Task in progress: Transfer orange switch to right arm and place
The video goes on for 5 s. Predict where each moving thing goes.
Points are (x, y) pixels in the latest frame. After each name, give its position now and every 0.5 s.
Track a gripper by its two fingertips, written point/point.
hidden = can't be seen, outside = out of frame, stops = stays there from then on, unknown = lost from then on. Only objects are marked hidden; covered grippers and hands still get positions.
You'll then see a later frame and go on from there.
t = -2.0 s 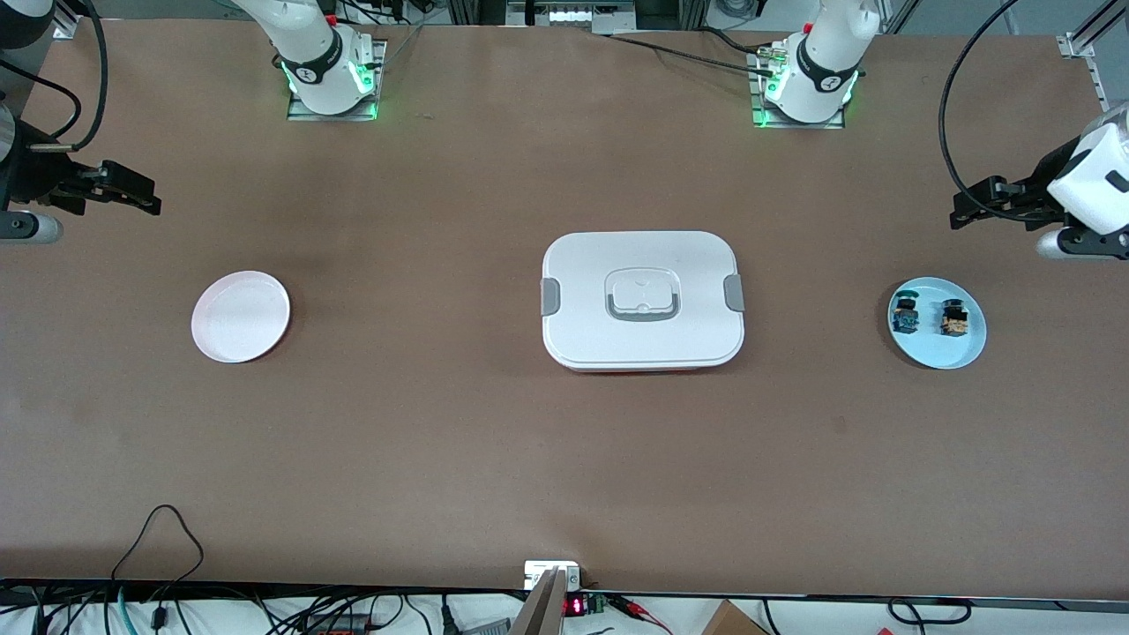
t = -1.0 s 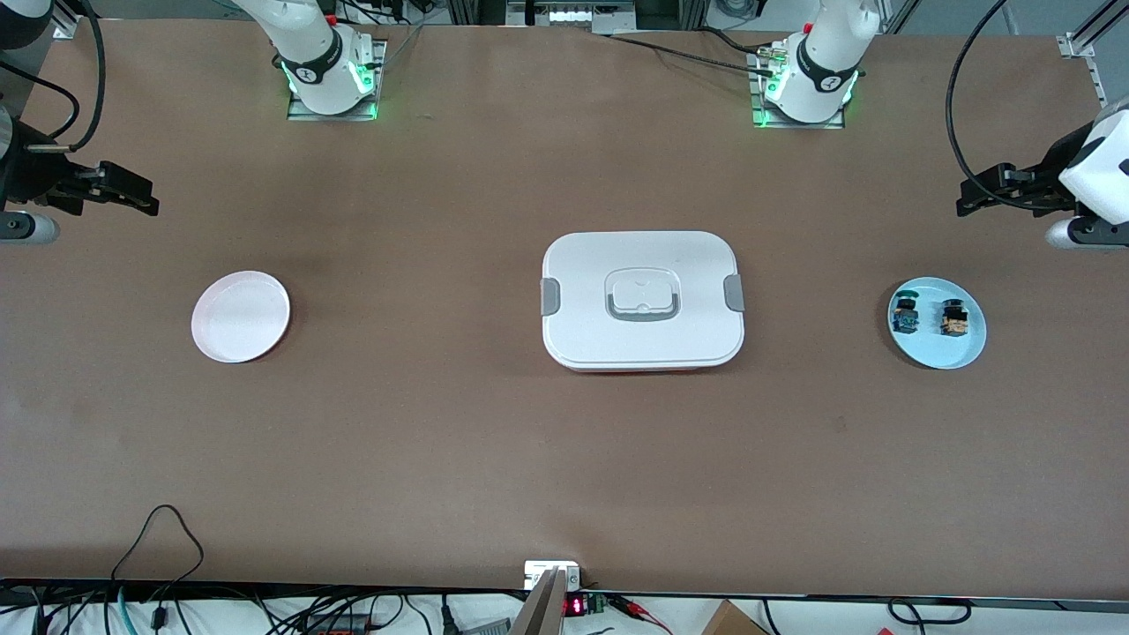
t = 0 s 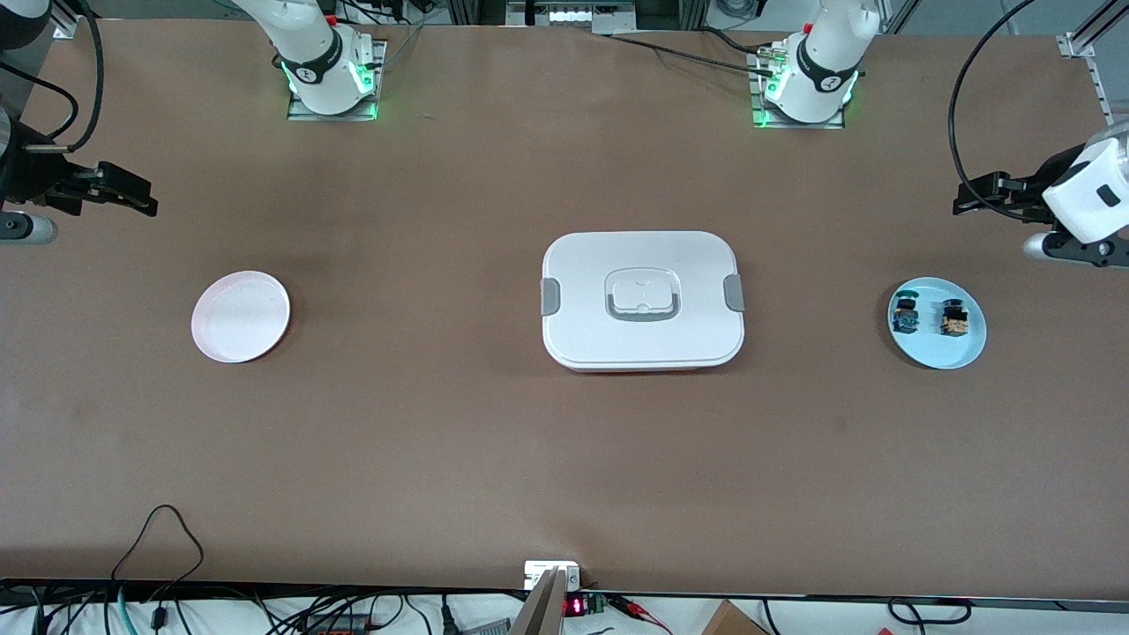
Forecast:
robot's left gripper: (956, 208)/(1019, 216) (963, 213)/(1011, 244) (970, 244)/(999, 287) (973, 269)/(990, 317) (961, 289)/(970, 337) (957, 297)/(960, 342) (956, 303)/(957, 347) (961, 297)/(963, 341) (957, 298)/(959, 342) stops

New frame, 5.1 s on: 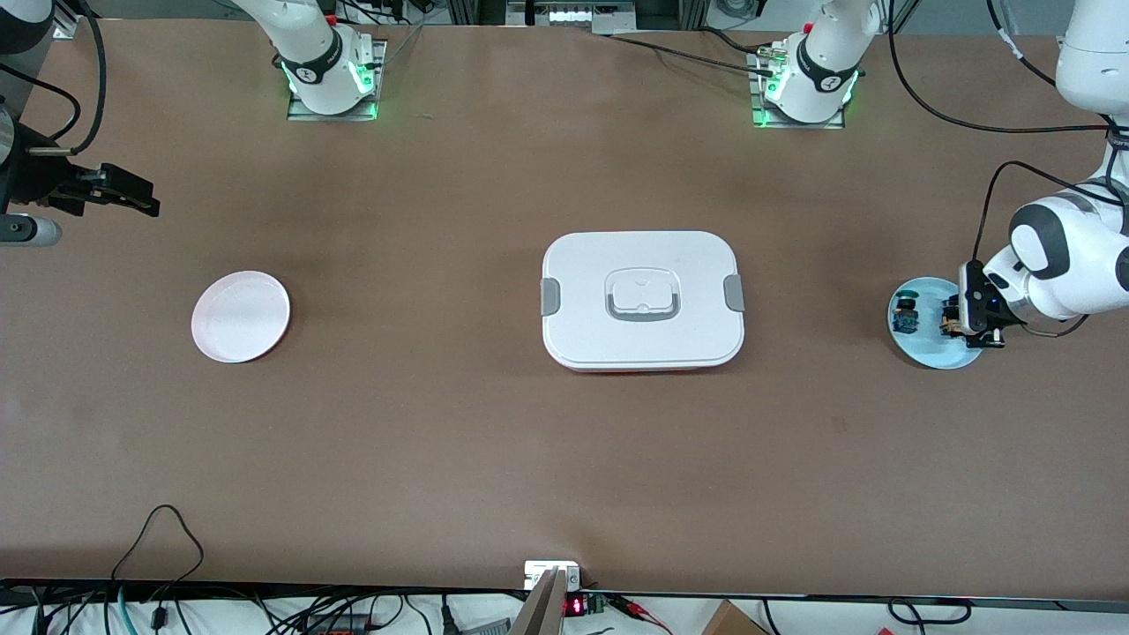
orange and black switch: (953, 317) (953, 317) (955, 315) (920, 298) (862, 271) (804, 245) (722, 241) (642, 239) (604, 228) (613, 206) (635, 184)
robot's left gripper: (952, 303)/(954, 336) (952, 303)/(954, 336) (951, 302)/(952, 336) (943, 277)/(939, 314) (890, 242)/(877, 283) (813, 221)/(795, 266) (726, 218)/(710, 270) (644, 212)/(635, 269) (579, 206)/(577, 265) (601, 204)/(597, 262) (639, 158)/(633, 219)
robot's right gripper: (84, 209)/(153, 210) (84, 209)/(153, 210) (84, 209)/(153, 210) (80, 222)/(151, 223) (87, 224)/(158, 223) (140, 224)/(191, 216) (254, 233)/(274, 216) (358, 230)/(361, 210) (415, 215)/(407, 204) (494, 204)/(492, 198) (553, 213)/(549, 214)

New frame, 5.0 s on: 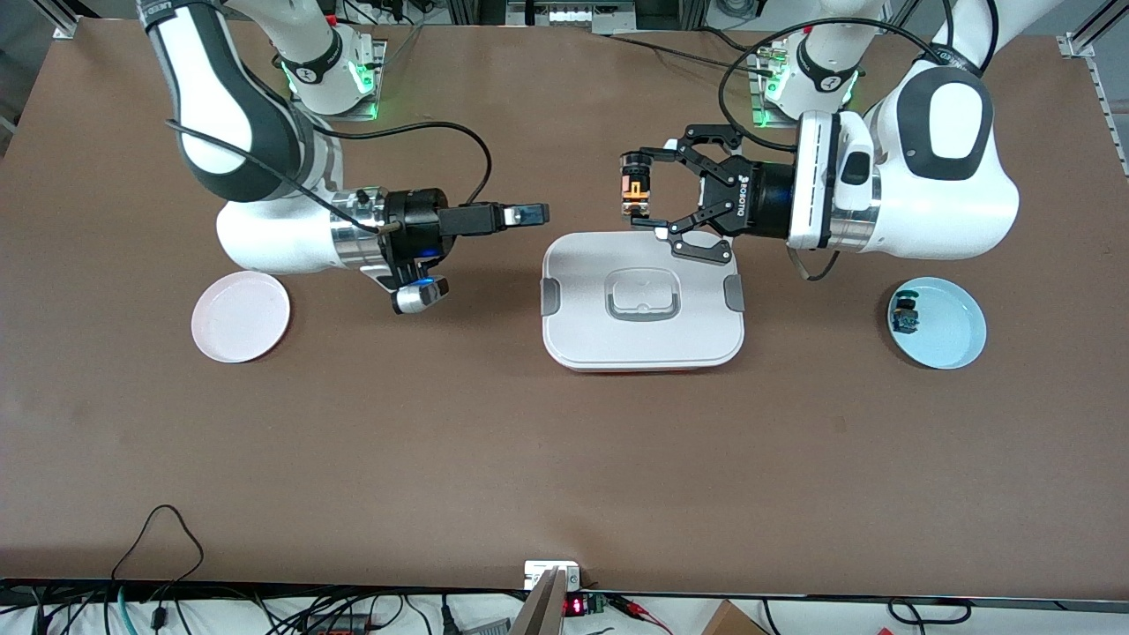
robot's left gripper: (638, 157)/(631, 219) (632, 160)/(625, 217) (633, 162)/(626, 218) (633, 162)/(627, 218) (633, 162)/(627, 218) (634, 162)/(627, 218) (634, 163)/(628, 218) (634, 163)/(628, 218) (635, 164)/(629, 219) (640, 158)/(632, 225) (696, 166)/(689, 241)
robot's right gripper: (551, 212)/(547, 213) (571, 206)/(569, 205) (598, 186)/(601, 171) (610, 196)/(615, 163) (611, 202)/(616, 167) (620, 202)/(626, 166) (626, 200)/(632, 165) (635, 197)/(642, 164) (647, 189)/(650, 171) stops

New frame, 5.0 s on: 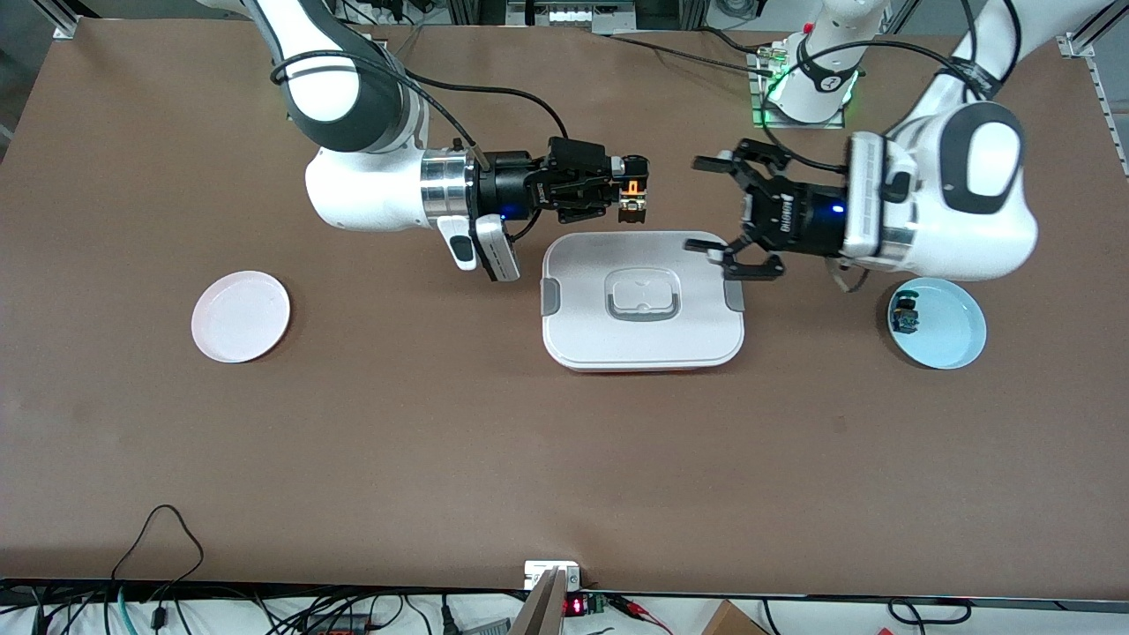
orange and black switch: (633, 189) (604, 204) (529, 226) (451, 247) (377, 267) (326, 272) (274, 277) (247, 293) (228, 312) (233, 311) (238, 310)
robot's left gripper: (691, 165)/(684, 240) (823, 209)/(822, 281) (901, 240)/(900, 305) (932, 272)/(932, 336) (986, 291)/(1003, 359) (1055, 256)/(1108, 322) (1018, 247)/(1099, 283) (969, 257)/(1042, 268) (954, 253)/(1025, 263) (970, 246)/(1043, 255) (964, 249)/(1038, 259)
robot's right gripper: (647, 190)/(650, 170) (622, 205)/(624, 185) (532, 232)/(526, 213) (446, 266)/(442, 249) (393, 266)/(394, 250) (341, 261)/(347, 243) (272, 275)/(282, 255) (207, 311)/(215, 288) (215, 325)/(219, 304) (225, 325)/(228, 305) (232, 319)/(235, 300)

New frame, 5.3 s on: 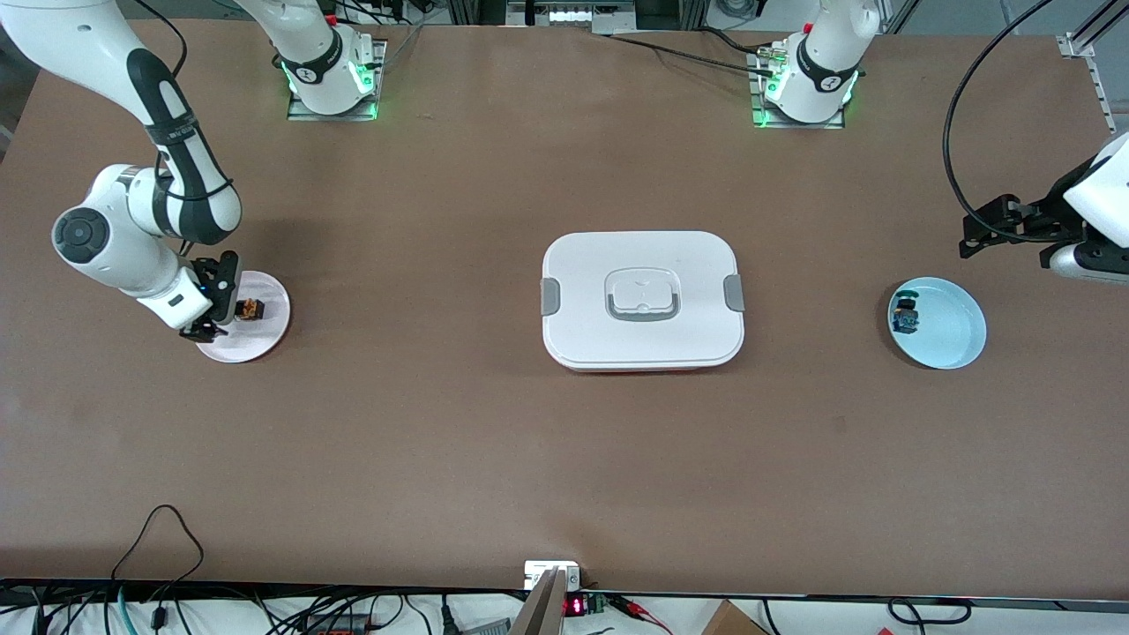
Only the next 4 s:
robot's right gripper: (220, 332)/(227, 295) (181, 344)/(200, 296) (161, 337)/(197, 290) (181, 279)/(228, 248) (172, 221)/(227, 202) (99, 228)/(162, 222) (59, 231)/(129, 234) (67, 235)/(135, 239) (59, 220)/(129, 224)

